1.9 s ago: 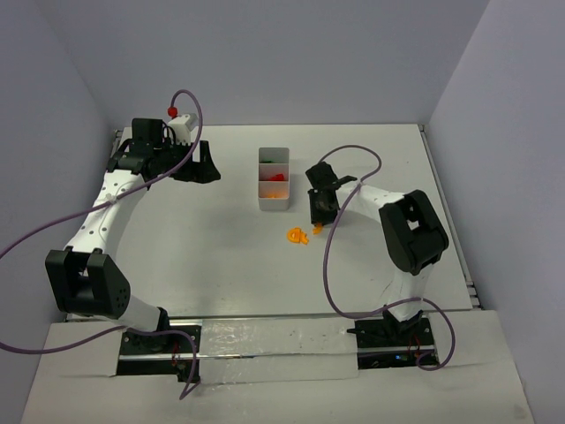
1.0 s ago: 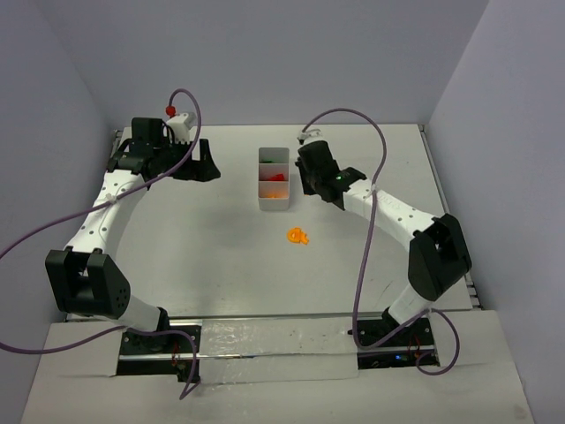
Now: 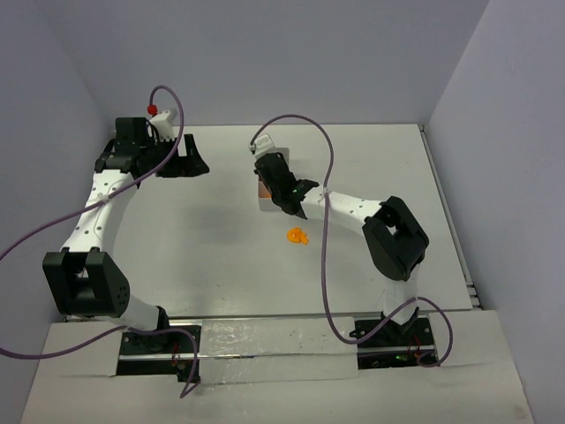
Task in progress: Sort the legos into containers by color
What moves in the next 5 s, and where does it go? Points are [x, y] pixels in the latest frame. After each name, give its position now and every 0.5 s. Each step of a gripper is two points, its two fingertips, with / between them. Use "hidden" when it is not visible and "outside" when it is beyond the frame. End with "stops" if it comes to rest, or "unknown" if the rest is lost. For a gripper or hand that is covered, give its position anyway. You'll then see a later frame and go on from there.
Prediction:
small orange lego piece: [305, 238] [305, 238] [305, 238] hidden hidden hidden hidden hidden [282, 195] [282, 196] hidden
robot's right gripper: [273, 175]/[280, 172] [268, 183]/[286, 172] [284, 223]/[306, 204] [299, 252]/[312, 239] [301, 246]/[311, 237] [304, 242]/[305, 241] [283, 216]/[286, 215] [270, 206]/[273, 204] [273, 199]/[276, 198] [271, 197]/[283, 192] [291, 214]/[303, 209]

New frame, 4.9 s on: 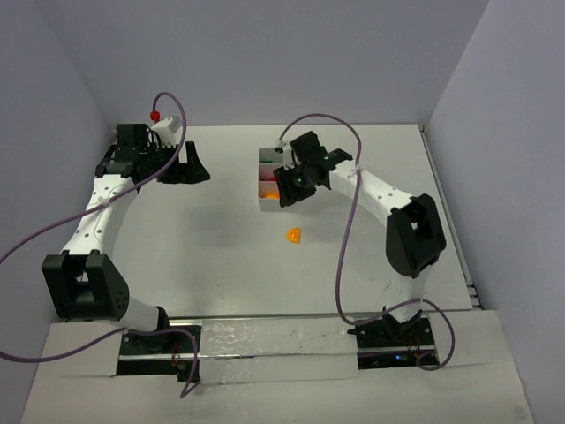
orange half-round lego: [294, 235] [294, 235] [294, 235] [295, 237] [298, 234] [295, 215] [281, 201] [269, 191] [267, 192] [267, 192] hidden
robot's right gripper: [281, 205]/[293, 200] [302, 227]/[313, 224] [293, 235]/[304, 232] [294, 236]/[302, 234] [299, 237]/[304, 236] [297, 208]/[301, 206] [284, 177]/[288, 174] [280, 175]/[283, 171] [279, 180]/[282, 176] [277, 181]/[280, 178] [276, 185]/[282, 178]

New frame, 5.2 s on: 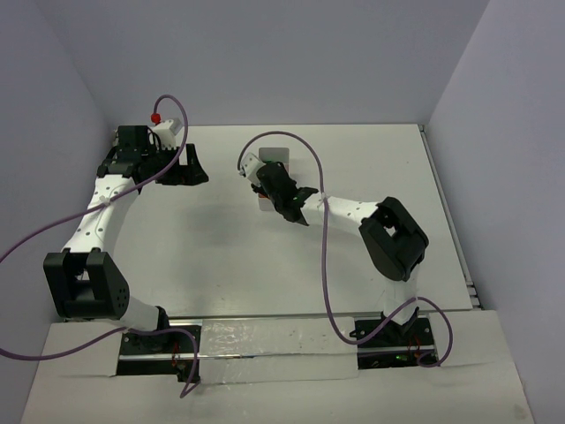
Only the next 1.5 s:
robot's right gripper: [275, 186]/[282, 178] [268, 184]/[290, 162] [345, 167]/[376, 161] [349, 176]/[381, 172]

